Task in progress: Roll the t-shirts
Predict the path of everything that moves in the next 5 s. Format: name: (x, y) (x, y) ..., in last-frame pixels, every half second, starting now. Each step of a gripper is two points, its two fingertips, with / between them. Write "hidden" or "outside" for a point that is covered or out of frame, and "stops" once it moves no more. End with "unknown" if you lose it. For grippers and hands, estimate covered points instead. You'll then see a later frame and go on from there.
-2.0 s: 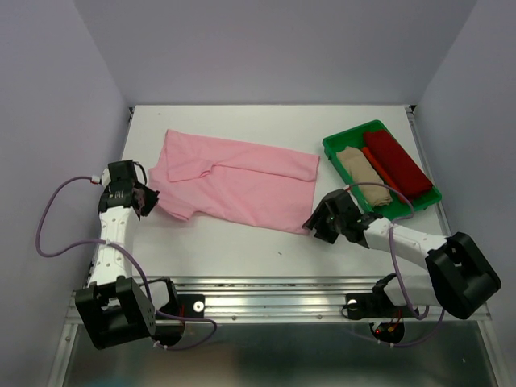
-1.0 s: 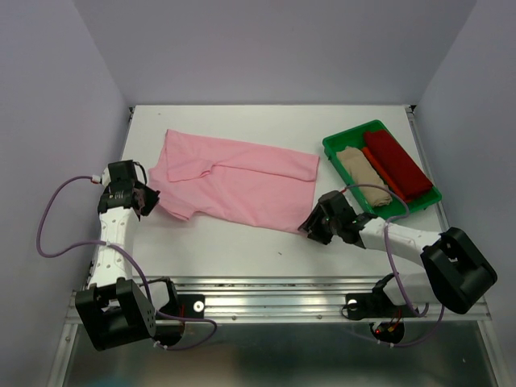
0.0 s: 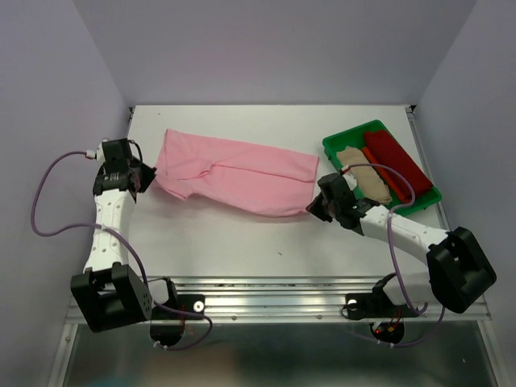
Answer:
robot's left gripper: (153, 175)/(153, 175) (164, 162)/(164, 162) (166, 157)/(166, 157) (164, 181)/(164, 181) (162, 185)/(162, 185) (159, 163)/(159, 163) (163, 157)/(163, 157) (169, 152)/(169, 152) (173, 151)/(173, 151) (173, 150)/(173, 150) (182, 142)/(182, 142)
robot's right gripper: (309, 207)/(309, 207) (313, 189)/(313, 189) (313, 190)/(313, 190) (312, 217)/(312, 217) (316, 220)/(316, 220) (315, 199)/(315, 199) (316, 186)/(316, 186) (317, 186)/(317, 186) (318, 185)/(318, 185) (317, 178)/(317, 178) (317, 178)/(317, 178)

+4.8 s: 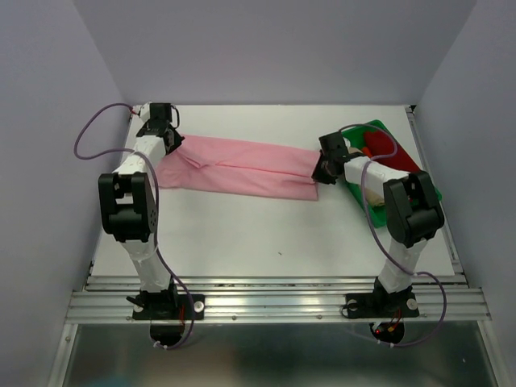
robot's left gripper: (176, 145)/(176, 145) (182, 143)/(186, 140) (175, 142)/(185, 136) (185, 159)/(185, 159) (193, 154)/(193, 154) (201, 144)/(201, 144) (189, 158)/(189, 158) (194, 165)/(194, 165) (199, 150)/(199, 150) (206, 151)/(206, 151) (206, 151)/(206, 151)
robot's right gripper: (317, 179)/(317, 179) (313, 176)/(321, 180) (314, 167)/(317, 168) (308, 182)/(308, 182) (307, 180)/(307, 180) (308, 179)/(308, 179) (309, 173)/(309, 173) (309, 176)/(309, 176) (310, 176)/(310, 176) (310, 172)/(310, 172) (314, 175)/(314, 175)

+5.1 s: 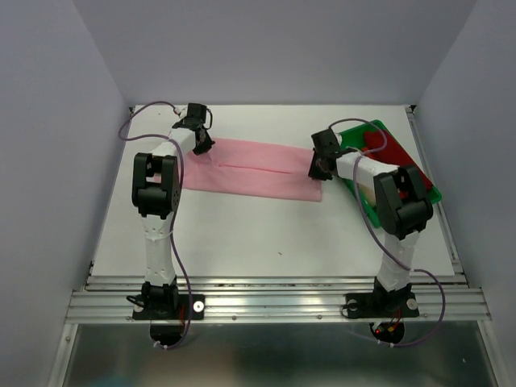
pink t-shirt: (238, 167) (238, 167) (238, 167) (238, 167) (238, 167) (238, 167) (239, 168) (240, 177) (241, 188) stops
robot's left gripper: (206, 150)/(206, 150) (190, 142)/(190, 142) (194, 152)/(194, 152) (205, 155)/(205, 155) (207, 152)/(207, 152) (196, 149)/(196, 149) (188, 157)/(188, 157) (200, 135)/(200, 135) (221, 124)/(221, 124) (191, 120)/(191, 120) (187, 151)/(187, 151)
robot's right gripper: (315, 176)/(315, 176) (315, 164)/(315, 164) (314, 165)/(314, 165) (314, 165)/(314, 165) (314, 162)/(314, 162) (316, 162)/(316, 162) (316, 166)/(316, 166) (290, 209)/(290, 209) (292, 210)/(292, 210) (297, 181)/(297, 181) (294, 184)/(294, 184)

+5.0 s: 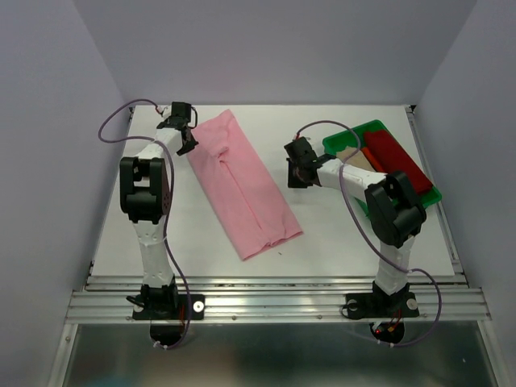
pink t-shirt: (241, 188) (239, 183) (236, 179) (233, 179) (231, 179) (231, 179) (231, 179) (231, 179) (231, 179) (231, 179) (235, 176)
robot's left gripper: (187, 151)/(187, 151) (191, 146)/(191, 146) (203, 130)/(203, 130) (196, 107)/(196, 107) (206, 195)/(209, 193) (205, 232)/(213, 226) (200, 240)/(216, 228) (198, 226)/(210, 218) (196, 163)/(207, 155) (199, 143)/(209, 137) (209, 147)/(217, 142)
robot's right gripper: (294, 184)/(294, 184) (293, 197)/(293, 197) (272, 213)/(272, 213) (275, 211)/(275, 211) (277, 223)/(282, 222) (272, 229)/(279, 228) (272, 228)/(279, 228) (266, 213)/(273, 213) (257, 169)/(264, 169) (241, 154)/(246, 154) (250, 151)/(254, 151)

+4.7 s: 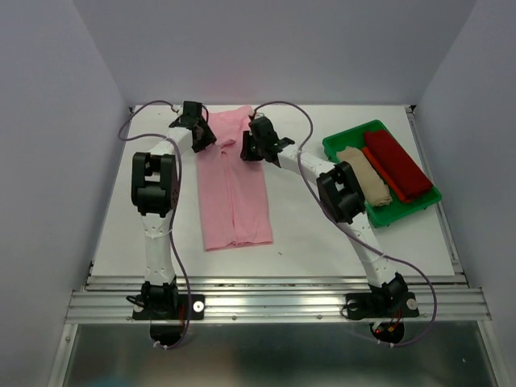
pink t-shirt: (231, 179) (238, 173) (244, 168) (244, 168) (244, 168) (244, 168) (244, 168) (244, 168) (244, 168) (244, 166) (244, 161)
robot's left gripper: (204, 148)/(213, 142) (215, 142)/(223, 138) (221, 139)/(231, 133) (204, 128)/(218, 120) (203, 217)/(217, 210) (210, 233)/(221, 226) (216, 233)/(220, 231) (219, 232)/(219, 232) (219, 232)/(219, 232) (219, 222)/(219, 222) (220, 206)/(220, 206)
robot's right gripper: (243, 155)/(247, 155) (254, 149)/(258, 149) (260, 145)/(264, 146) (271, 148)/(276, 149) (282, 199)/(291, 200) (279, 214)/(287, 215) (278, 217)/(287, 219) (274, 227)/(282, 228) (279, 227)/(279, 227) (278, 216)/(278, 216) (275, 204)/(275, 204)

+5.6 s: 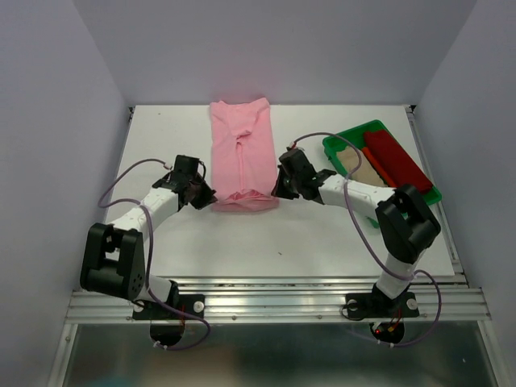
robot's left gripper: (215, 199)/(215, 199) (217, 192)/(217, 192) (217, 191)/(217, 191) (215, 203)/(215, 203) (216, 200)/(216, 200) (213, 197)/(219, 193) (207, 178)/(207, 178) (219, 200)/(219, 200) (221, 203)/(221, 203) (225, 199)/(225, 199) (226, 195)/(226, 195)
robot's right gripper: (274, 192)/(274, 192) (273, 186)/(273, 186) (273, 187)/(273, 187) (279, 202)/(279, 202) (275, 194)/(275, 194) (270, 188)/(274, 189) (273, 184)/(278, 185) (263, 204)/(263, 204) (253, 191)/(253, 191) (256, 186)/(256, 186) (269, 181)/(269, 181)

